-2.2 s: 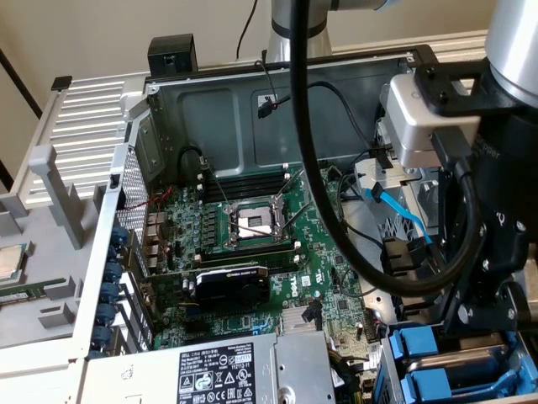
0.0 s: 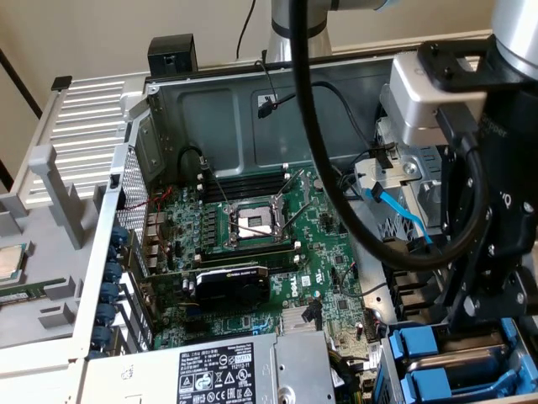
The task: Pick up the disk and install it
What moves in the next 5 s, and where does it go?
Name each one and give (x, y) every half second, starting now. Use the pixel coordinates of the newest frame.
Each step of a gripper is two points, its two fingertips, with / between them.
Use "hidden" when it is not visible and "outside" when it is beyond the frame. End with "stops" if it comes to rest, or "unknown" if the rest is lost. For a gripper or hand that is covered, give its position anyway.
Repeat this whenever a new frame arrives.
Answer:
black robot gripper: (450, 326)/(454, 331) (450, 324)/(455, 330) (451, 323)/(456, 328) (452, 322)/(457, 327) (452, 319)/(457, 324) (451, 314)/(456, 319) (451, 311)/(456, 316) (451, 312)/(457, 316) (452, 312)/(458, 316) stops

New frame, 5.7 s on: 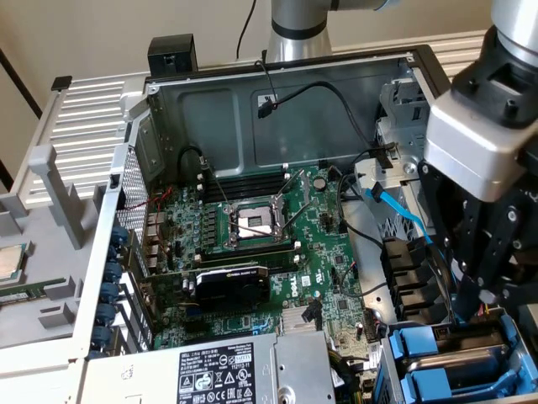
black robot gripper: (458, 315)/(465, 319) (460, 316)/(467, 319) (462, 316)/(469, 319) (464, 316)/(471, 319) (465, 316)/(473, 318) (466, 316)/(474, 318) (466, 314)/(473, 316) (465, 311)/(472, 314) (466, 311)/(473, 313) (468, 310)/(475, 312) (469, 307)/(477, 309)

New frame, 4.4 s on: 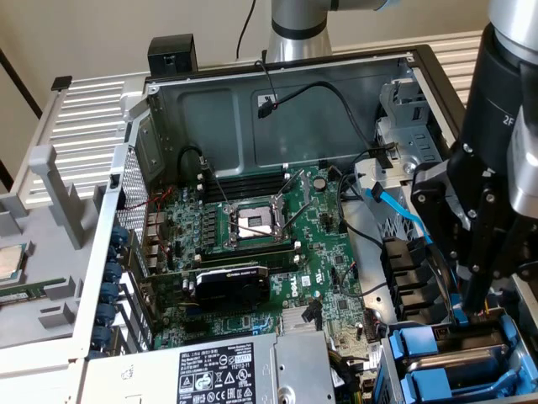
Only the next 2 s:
black robot gripper: (467, 311)/(475, 312) (469, 308)/(477, 310) (470, 305)/(478, 307) (471, 301)/(478, 303) (471, 298)/(479, 300)

